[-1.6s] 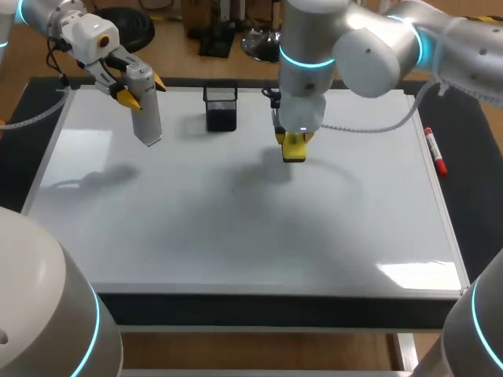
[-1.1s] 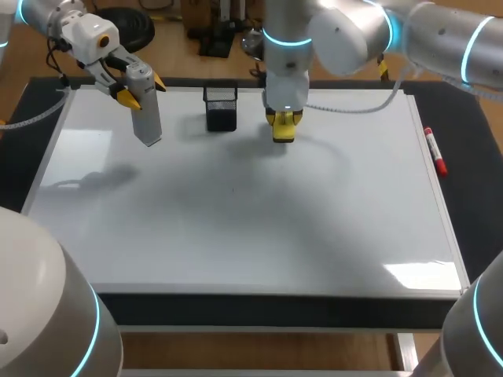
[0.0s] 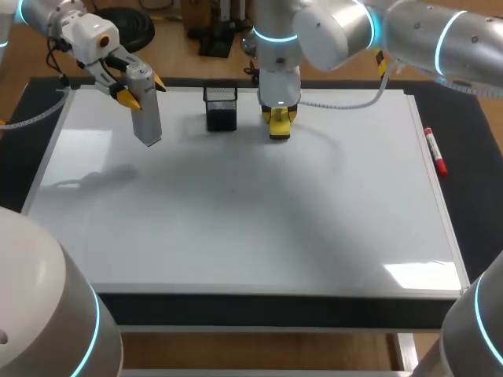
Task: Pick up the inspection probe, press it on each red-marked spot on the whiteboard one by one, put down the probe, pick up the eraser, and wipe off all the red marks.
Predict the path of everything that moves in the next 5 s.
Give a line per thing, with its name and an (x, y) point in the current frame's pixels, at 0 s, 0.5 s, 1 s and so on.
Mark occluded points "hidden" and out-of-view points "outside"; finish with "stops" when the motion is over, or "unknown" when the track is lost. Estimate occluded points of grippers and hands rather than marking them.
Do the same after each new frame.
gray inspection probe: (145, 104) (145, 104) (145, 104) (145, 104) (145, 104) (145, 104) (145, 104) (145, 104) (154, 85) (163, 66) (172, 47)
robot's left gripper: (150, 93) (150, 93) (150, 93) (150, 93) (150, 93) (150, 93) (150, 93) (151, 93) (162, 71) (170, 53) (181, 32)
robot's right gripper: (280, 119) (282, 119) (288, 117) (307, 112) (331, 95) (349, 88) stops

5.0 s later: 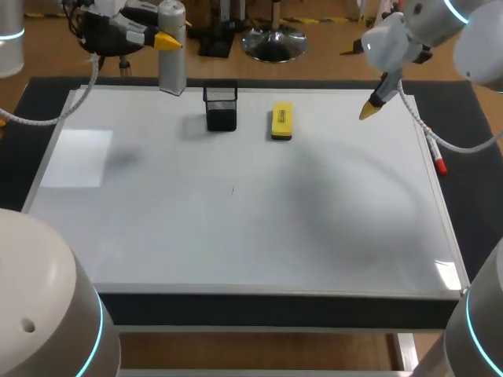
gray inspection probe: (172, 47) (188, 48) (204, 49) (216, 51) (217, 55) (218, 60) (219, 64) (220, 72) (221, 79) (220, 84) (220, 87)
robot's left gripper: (181, 32) (199, 26) (216, 32) (222, 35) (223, 39) (224, 43) (225, 47) (226, 54) (226, 63) (226, 68) (225, 71)

